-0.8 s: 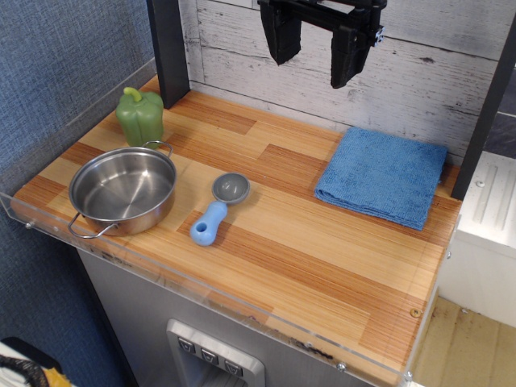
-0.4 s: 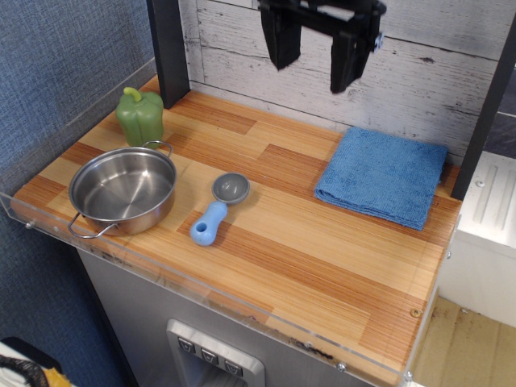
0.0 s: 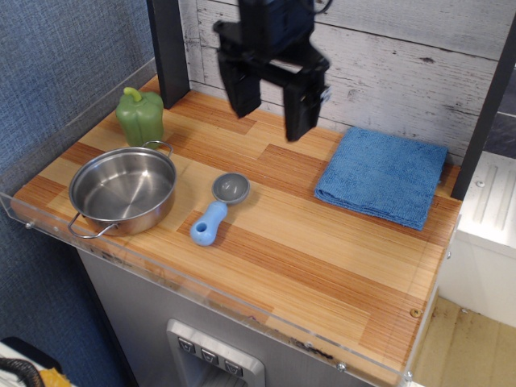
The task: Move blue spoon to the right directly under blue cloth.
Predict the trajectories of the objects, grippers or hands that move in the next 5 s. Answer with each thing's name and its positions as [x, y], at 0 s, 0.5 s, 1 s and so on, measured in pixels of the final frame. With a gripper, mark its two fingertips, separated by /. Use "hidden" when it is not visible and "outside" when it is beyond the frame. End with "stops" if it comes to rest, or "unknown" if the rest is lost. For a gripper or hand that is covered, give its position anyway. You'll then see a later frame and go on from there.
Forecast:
blue-handled grey spoon: [220, 207] [220, 207] [220, 207] [220, 207] [220, 207] [221, 207] [221, 207] [222, 208] [249, 178] [321, 173] [357, 225]
black robot gripper: [244, 114]/[294, 139] [206, 164]/[257, 197] [197, 198]/[246, 228] [191, 211]/[239, 236] [191, 212]/[237, 237] [196, 212]/[243, 237] [198, 218]/[238, 239] [202, 225]/[228, 238] [230, 194]/[255, 207] [300, 190]/[331, 205] [333, 245]/[368, 259]

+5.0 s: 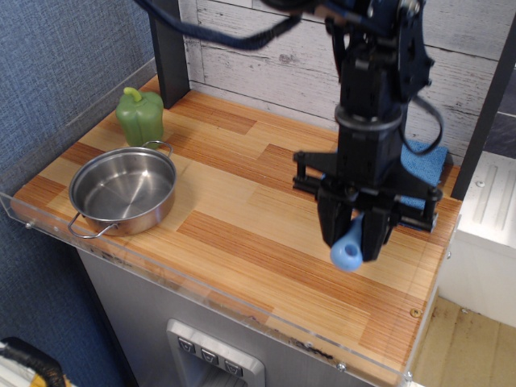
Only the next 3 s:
blue-handled grey spoon: [357, 225] [366, 243] [374, 259] [378, 269] stops
black robot gripper: [333, 245]/[368, 259] [341, 262]/[376, 275] [345, 271]/[387, 287] [341, 260]/[401, 283] [318, 195]/[383, 225] [269, 119]/[335, 146] [256, 110]/[318, 135]

